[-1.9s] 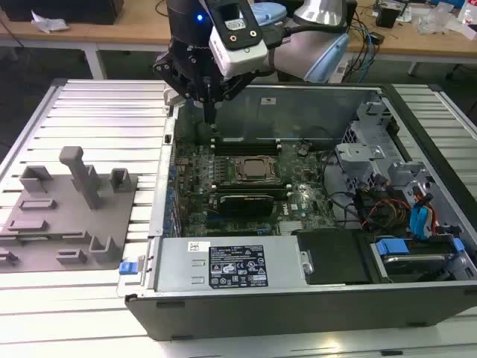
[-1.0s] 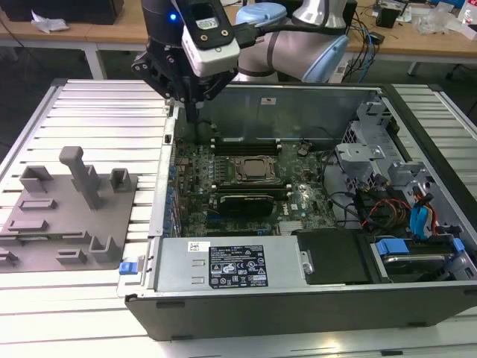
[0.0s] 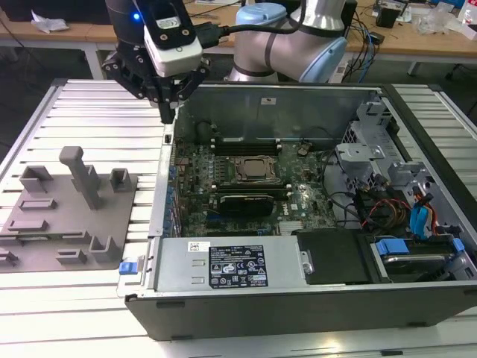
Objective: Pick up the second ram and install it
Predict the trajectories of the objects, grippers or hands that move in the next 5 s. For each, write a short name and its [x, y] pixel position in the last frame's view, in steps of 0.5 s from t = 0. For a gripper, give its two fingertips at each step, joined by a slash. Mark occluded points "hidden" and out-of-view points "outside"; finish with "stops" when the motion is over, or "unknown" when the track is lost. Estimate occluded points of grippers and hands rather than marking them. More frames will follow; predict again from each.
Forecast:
gripper: [170, 119]/[169, 119] [159, 119]/[158, 119] [152, 119]/[152, 119] [146, 120]/[145, 120] [135, 120]/[134, 120] [124, 120]/[123, 120] [115, 120]/[115, 120] [105, 120]/[104, 120] [95, 120]/[94, 120] [80, 120]/[80, 120] [72, 120]/[72, 120]

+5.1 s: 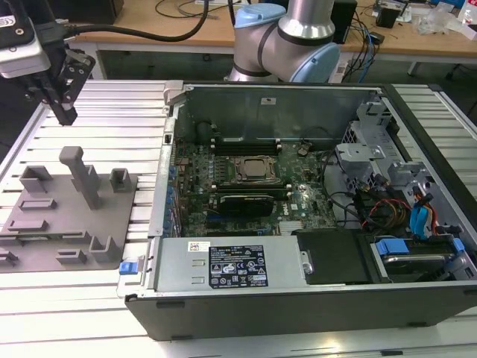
gripper: [70, 120]/[70, 120] [63, 121]/[62, 121] [54, 121]/[54, 121] [42, 122]/[42, 122] [22, 128]/[22, 128] [5, 139]/[4, 139] stops

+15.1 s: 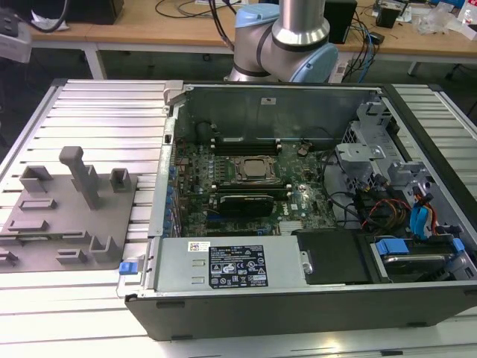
gripper: [2, 146]/outside [3, 148]/outside [5, 150]/outside [7, 153]/outside [8, 155]/[1, 166] [10, 158]/[2, 168] [12, 160]/[4, 170] [13, 161]/[5, 172] [15, 164]/[7, 175] [17, 167]/[10, 177] [18, 168]/[11, 179]

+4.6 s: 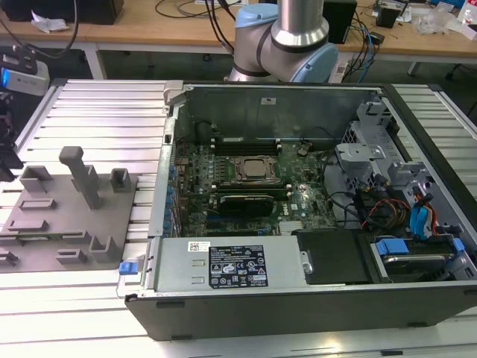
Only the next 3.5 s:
gripper: [17, 167]/[10, 178] [18, 169]/[11, 179] [19, 171]/[13, 181] [21, 172]/[14, 183] [22, 174]/[15, 185] [24, 177]/[17, 187] [25, 179]/[19, 189] [27, 181]/[21, 192]

